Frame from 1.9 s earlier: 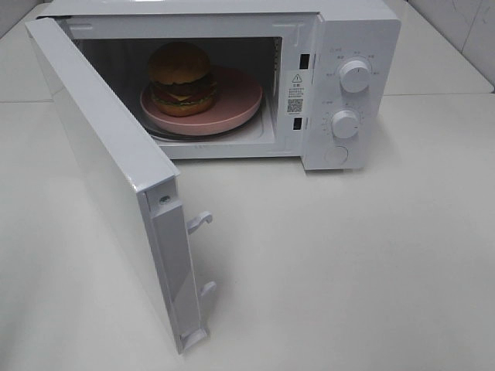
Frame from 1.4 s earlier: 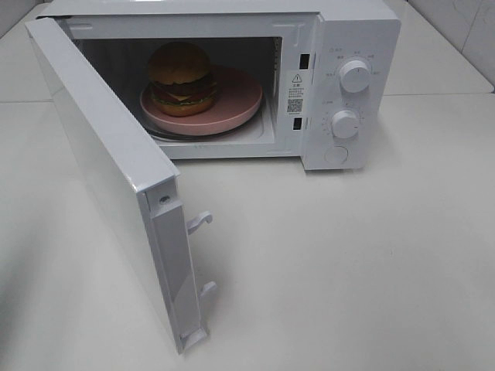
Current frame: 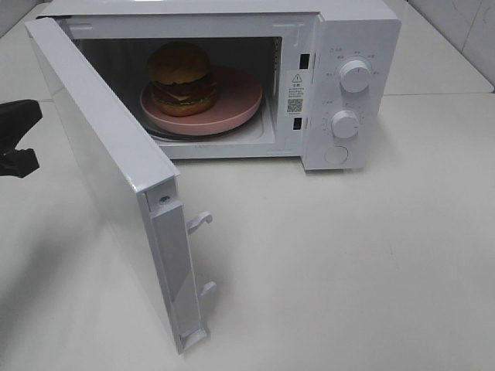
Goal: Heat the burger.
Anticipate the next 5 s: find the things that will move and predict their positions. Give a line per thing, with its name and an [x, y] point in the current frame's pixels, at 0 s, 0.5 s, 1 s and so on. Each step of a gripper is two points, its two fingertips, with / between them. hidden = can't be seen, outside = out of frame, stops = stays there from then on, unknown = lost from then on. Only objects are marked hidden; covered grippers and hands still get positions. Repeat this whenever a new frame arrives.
white microwave door: [114, 166] [139, 147] [163, 128] [188, 108] [187, 103] stops
left gripper: [36, 106]/[40, 114] [81, 95]/[84, 103] [125, 85]/[128, 92] [169, 74]/[172, 80] [220, 72]/[222, 78] [255, 72]/[257, 77] [273, 78]/[275, 84] [274, 116]/[277, 121] [255, 164]/[259, 169] [182, 212]/[187, 217] [110, 230]/[116, 235]

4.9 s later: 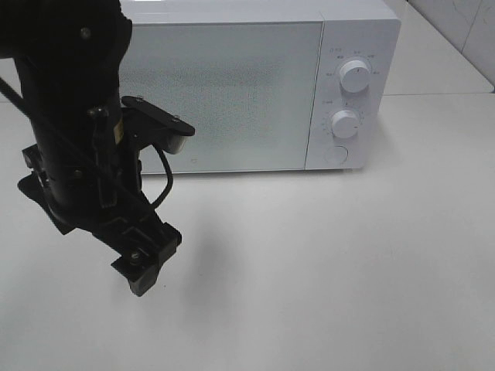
left gripper: [125, 240]/[131, 245] [51, 190]/[56, 192] outside outside outside outside outside outside outside outside outside

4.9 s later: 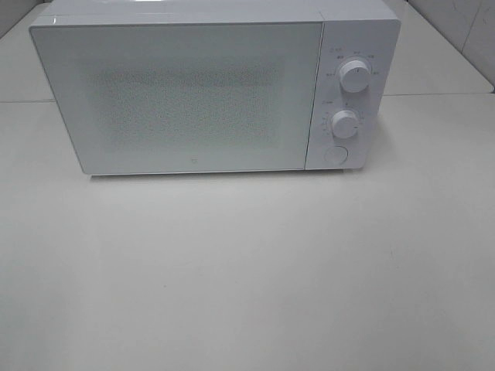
right gripper: outside outside outside outside [459, 88]/[471, 82] [441, 101]/[477, 102] [423, 113]/[483, 122] [376, 142]/[433, 150] [347, 138]/[397, 143] [329, 127]/[376, 130] [320, 120]/[365, 123]

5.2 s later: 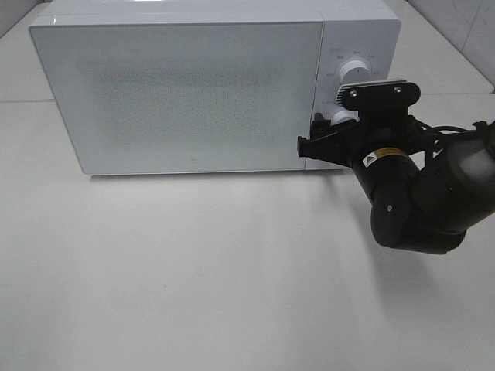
right gripper: [319, 118]/[364, 121] [324, 120]/[361, 122] [331, 122]/[357, 124] [335, 116]/[354, 131] [346, 111]/[343, 137] [346, 111]/[342, 137] [337, 110]/[329, 147] [339, 112]/[332, 156] [341, 104]/[341, 153] [346, 80]/[358, 132] [341, 94]/[340, 111]

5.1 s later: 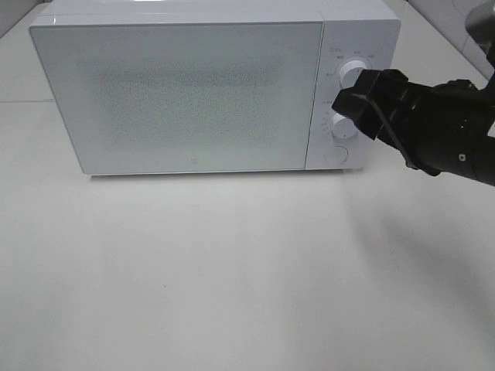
right gripper: [340, 98]/[334, 107] [374, 141]/[374, 152] [409, 184]/[415, 197] outside outside outside outside outside outside [472, 85]/[474, 76] [436, 95]/[437, 88]

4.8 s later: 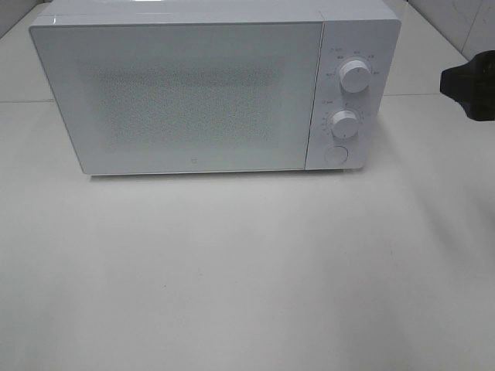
right gripper: [441, 87]/[443, 76] [429, 108]/[428, 107] [416, 133]/[413, 140] [401, 167]/[401, 173] [384, 175]/[384, 181] [376, 181]/[376, 188] [368, 181]/[368, 187] [352, 173]/[352, 179] [347, 161]/[347, 168] [342, 154]/[342, 160] [339, 151]/[339, 157]

